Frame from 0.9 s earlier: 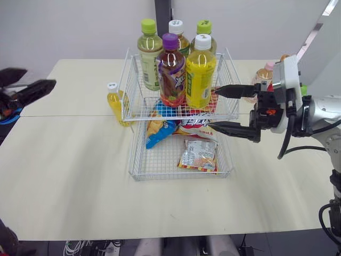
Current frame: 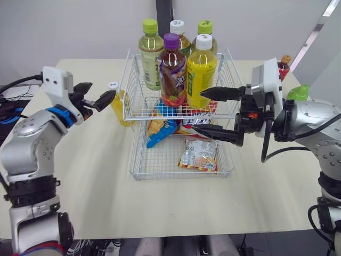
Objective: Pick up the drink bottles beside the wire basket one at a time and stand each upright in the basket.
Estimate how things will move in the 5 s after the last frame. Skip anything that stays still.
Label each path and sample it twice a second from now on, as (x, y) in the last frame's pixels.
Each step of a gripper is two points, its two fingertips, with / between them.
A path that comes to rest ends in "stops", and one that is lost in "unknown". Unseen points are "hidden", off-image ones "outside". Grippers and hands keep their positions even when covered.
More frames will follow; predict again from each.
yellow juice bottle with white cap: (119, 105) (119, 105) (119, 105) (105, 100) (88, 93) (86, 84) (105, 70) (125, 57) (131, 63) (135, 74) (135, 74)
left gripper: (92, 84)/(116, 91) (105, 80)/(126, 84) (110, 81)/(130, 85) (97, 72)/(115, 77) (79, 61)/(97, 67) (78, 48)/(94, 54) (104, 32)/(117, 38) (129, 16)/(139, 21) (138, 26)/(148, 34) (142, 43)/(153, 55) (112, 31)/(129, 49)
right gripper: (200, 94)/(191, 127) (199, 92)/(190, 124) (200, 89)/(188, 122) (198, 88)/(187, 122) (197, 87)/(186, 123) (200, 85)/(190, 121) (212, 82)/(202, 116) (224, 78)/(215, 112) (228, 78)/(219, 112) stops

